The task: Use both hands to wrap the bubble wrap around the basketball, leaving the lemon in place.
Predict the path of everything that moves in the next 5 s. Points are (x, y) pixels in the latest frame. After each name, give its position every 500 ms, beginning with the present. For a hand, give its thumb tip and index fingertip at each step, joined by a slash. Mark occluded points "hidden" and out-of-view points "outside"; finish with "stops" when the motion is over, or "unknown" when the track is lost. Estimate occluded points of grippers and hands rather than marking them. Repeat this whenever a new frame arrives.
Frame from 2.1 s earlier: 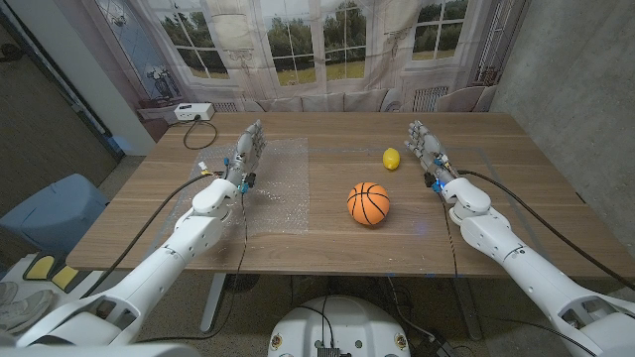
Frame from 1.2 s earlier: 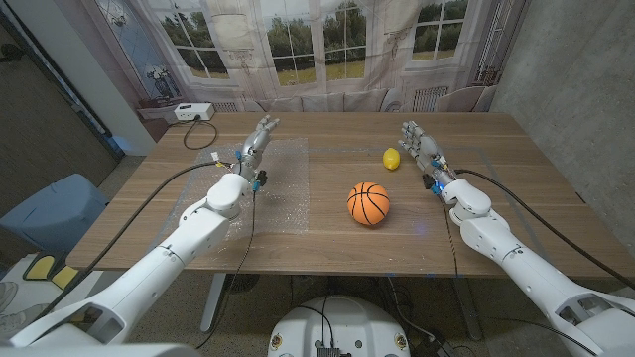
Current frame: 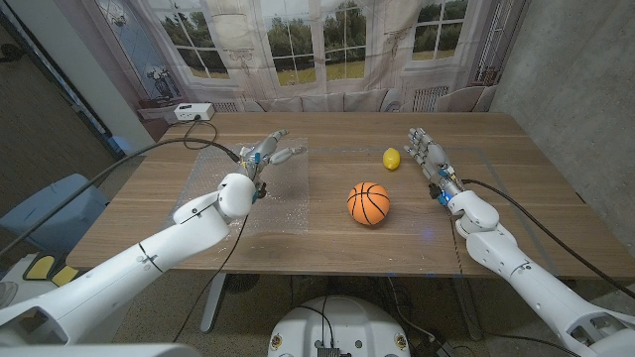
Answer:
left robot hand: (305, 149)/(288, 131) (301, 165)/(293, 142) (301, 179)/(293, 153) (300, 190)/(292, 166) (300, 200)/(292, 177) (298, 209)/(291, 188) (295, 210)/(290, 191) (291, 206)/(286, 189) (288, 202)/(284, 186) (286, 197)/(283, 183) (283, 193)/(282, 179)

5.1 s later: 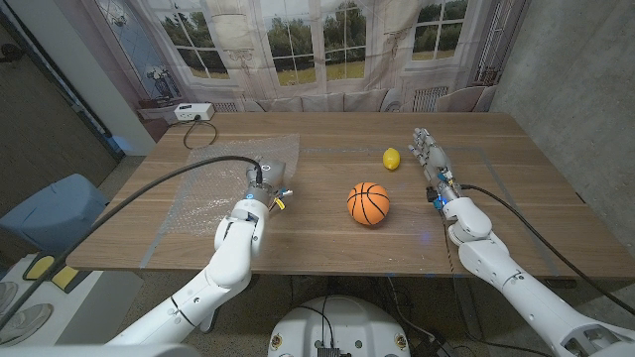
clear bubble wrap sheet: (234, 184) (248, 182) (265, 182) (280, 182) (293, 183) (305, 185) (317, 186) (322, 188) (324, 191) stops
left robot hand: (283, 192)/(282, 178) (293, 177)/(292, 167) (306, 164)/(306, 156) (320, 158)/(322, 150) (334, 155)/(338, 148) (346, 156)/(351, 150) (359, 159)/(364, 153) (370, 163)/(374, 154) (379, 169)/(382, 154) (389, 175)/(391, 155) (388, 181)/(389, 157)
right robot hand: (409, 147)/(421, 128) (407, 143)/(417, 124) (407, 142)/(418, 122) (410, 142)/(422, 122) (416, 142)/(427, 123) (421, 145)/(432, 126) (426, 147)/(438, 129) (429, 148)/(441, 130) stops

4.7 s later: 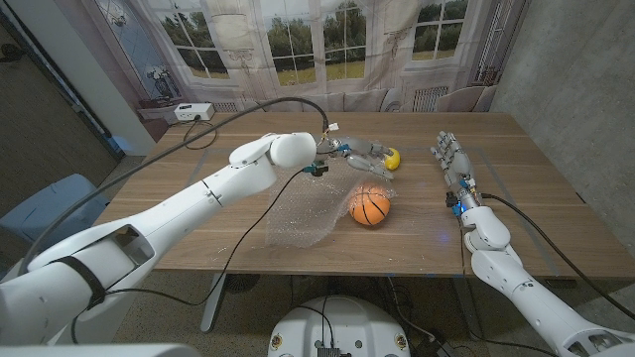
clear bubble wrap sheet: (326, 194) (326, 194) (327, 194) (334, 193) (341, 191) (341, 192) (336, 192) (335, 189) (338, 178) (342, 173) (348, 164)
orange basketball: (369, 203) (369, 203) (369, 204) (374, 208) (378, 211) (381, 214) (380, 213) (377, 209) (373, 192) (378, 175) (383, 153)
left robot hand: (393, 178)/(394, 155) (385, 184)/(386, 159) (380, 193)/(379, 165) (386, 204)/(386, 173) (393, 215)/(392, 181) (398, 223)/(396, 189) (399, 221)/(395, 189) (398, 215)/(391, 183) (395, 200)/(388, 166) (399, 178)/(385, 148) (405, 151)/(382, 123)
right robot hand: (432, 149)/(443, 132) (433, 148)/(445, 130) (435, 147)/(446, 130) (438, 147)/(451, 130) (442, 148)/(455, 131) (446, 148)/(459, 131) (449, 147)/(461, 131) (449, 146)/(461, 129) (445, 145)/(458, 128) (440, 146)/(453, 129) (434, 148)/(445, 130)

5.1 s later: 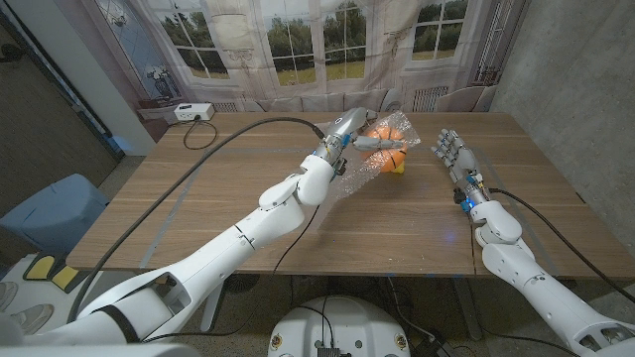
clear bubble wrap sheet: (349, 162) (363, 156) (370, 150) (377, 145) (384, 140) (390, 140) (385, 142) (380, 151) (377, 158) (367, 162) (353, 165)
orange basketball: (384, 149) (392, 132) (396, 115) (399, 98) (403, 81) (396, 83) (389, 89) (378, 103) (368, 116) (356, 125) (343, 132)
yellow lemon: (395, 163) (395, 163) (393, 162) (392, 162) (390, 162) (390, 169) (388, 178) stops
left robot hand: (406, 145)/(381, 118) (406, 123)/(380, 100) (403, 101)/(380, 87) (401, 80)/(380, 73) (398, 59)/(380, 60) (391, 61)/(373, 64) (386, 68)/(368, 70) (383, 84)/(360, 83) (376, 99)/(352, 93) (367, 108)/(340, 100) (354, 114)/(326, 105)
right robot hand: (433, 149)/(443, 130) (427, 148)/(438, 129) (428, 139)/(428, 134) (430, 131)/(418, 140) (432, 122)/(409, 145) (435, 120)/(410, 138) (422, 134)/(409, 142) (427, 151)/(419, 154) (420, 138)/(414, 142) (398, 131)/(390, 132) (377, 127)/(370, 130)

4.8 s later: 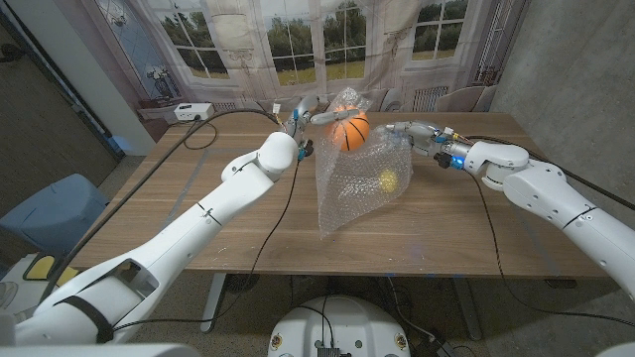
clear bubble wrap sheet: (358, 165) (345, 167) (334, 173) (322, 182) (312, 195) (311, 198) (311, 201) (306, 204) (300, 207) (295, 203) (287, 189)
orange basketball: (348, 130) (334, 136) (325, 147) (315, 159) (308, 172) (307, 178) (307, 184) (307, 187) (308, 190) (307, 188) (301, 178)
left robot hand: (359, 111)/(330, 103) (345, 119)/(319, 108) (338, 132)/(313, 120) (330, 145)/(307, 133) (321, 158)/(304, 147) (315, 167)/(309, 153) (310, 177)/(314, 159) (305, 181)/(315, 163) (301, 186)/(317, 168) (301, 184)/(317, 165) (296, 174)/(319, 156)
right robot hand: (386, 127)/(377, 130) (363, 127)/(358, 131) (350, 136)/(345, 138) (339, 145)/(334, 147) (334, 154)/(330, 156) (330, 153)/(324, 151) (325, 152)/(319, 147) (328, 139)/(322, 133) (335, 109)/(326, 101) (345, 113)/(336, 105) (351, 112)/(342, 103)

